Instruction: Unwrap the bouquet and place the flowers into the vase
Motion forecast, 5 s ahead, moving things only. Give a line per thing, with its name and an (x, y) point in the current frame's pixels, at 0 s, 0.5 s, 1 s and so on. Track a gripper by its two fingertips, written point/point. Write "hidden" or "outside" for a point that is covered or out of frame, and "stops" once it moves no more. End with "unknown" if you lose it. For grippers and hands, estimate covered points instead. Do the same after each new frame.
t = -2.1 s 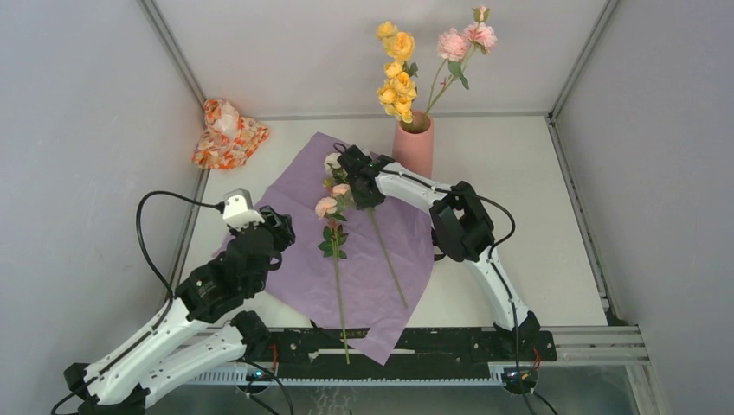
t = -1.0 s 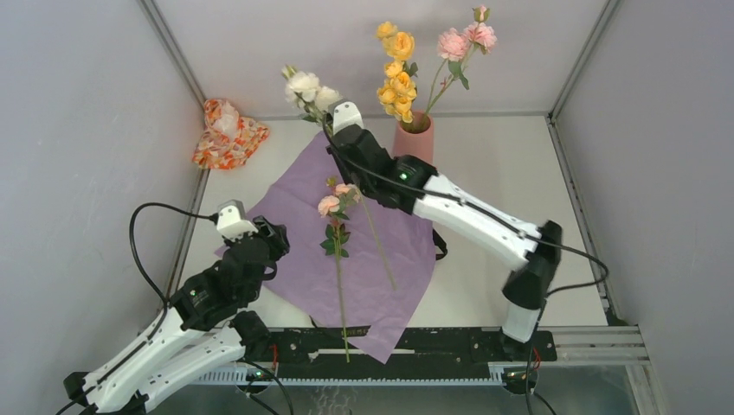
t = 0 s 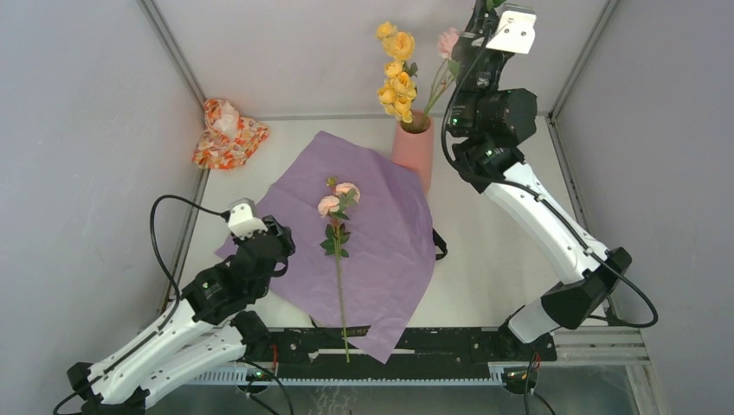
white rose stem: (464, 48) (450, 46) (424, 56) (407, 70) (397, 77) (390, 70) stops
peach rose stem: (338, 255) (338, 255) (338, 255) (338, 255) (338, 255) (338, 255) (338, 255) (338, 255) (337, 254) (337, 246) (337, 239)
robot's left gripper: (273, 234)/(288, 228) (277, 232)/(292, 227) (279, 231)/(294, 226) (285, 231)/(300, 226) (289, 235)/(305, 230) (299, 239)/(315, 234) (323, 243)/(340, 240) (330, 225)/(345, 223) (329, 222)/(336, 221) (325, 194)/(325, 194) (333, 204)/(333, 204)
robot's right gripper: outside (447, 48)/(447, 48) (423, 93)/(423, 93) (406, 121)/(417, 120) (403, 130)/(431, 127) (434, 124)/(467, 125) (453, 178)/(481, 176) (419, 218)/(442, 210) (416, 226)/(439, 216) (403, 238)/(425, 228) (371, 250)/(385, 239)

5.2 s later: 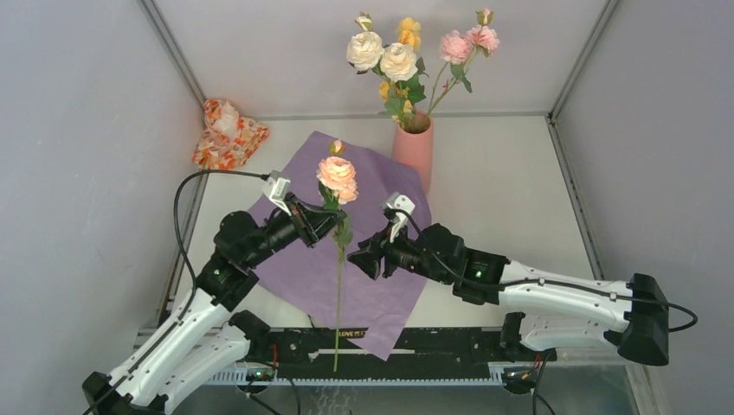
peach rose stem: (337, 235) (337, 236) (337, 237) (344, 218) (350, 199) (448, 138) (518, 70) (497, 47) (450, 53) (433, 60) (422, 67)
robot's left gripper: (344, 212)/(344, 212) (345, 216)/(345, 216) (346, 221)/(346, 221) (343, 220)/(343, 220) (339, 216)/(346, 229) (332, 214)/(342, 225) (324, 213)/(337, 220) stops
robot's right gripper: (348, 256)/(358, 245) (335, 258)/(345, 245) (328, 260)/(337, 247) (323, 251)/(325, 248) (334, 232)/(335, 230) (394, 153)/(396, 152) (500, 62)/(503, 62) (481, 38)/(484, 38) (442, 62)/(444, 61) (431, 80)/(433, 79) (420, 97)/(422, 96)

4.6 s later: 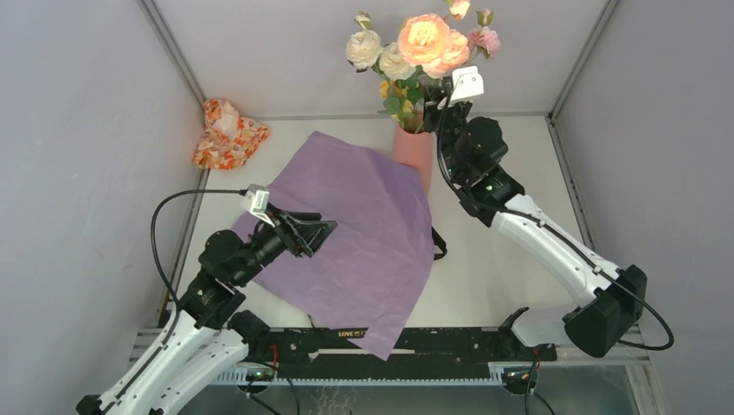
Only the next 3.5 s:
peach rose stem: (432, 61) (418, 70) (415, 73) (420, 82) (425, 90) (432, 94) (442, 96) (448, 96)
robot's left gripper: (323, 214)/(336, 221) (322, 213)/(336, 219) (323, 213)/(337, 219) (324, 213)/(339, 218) (324, 213)/(339, 218) (317, 218)/(332, 221) (313, 224)/(328, 224) (310, 224)/(326, 224)
robot's right gripper: (428, 84)/(430, 84) (420, 101)/(422, 100) (416, 108)/(420, 107) (401, 118)/(435, 111) (426, 107)/(468, 104) (503, 168)/(539, 178) (511, 190)/(544, 203) (508, 190)/(542, 203)

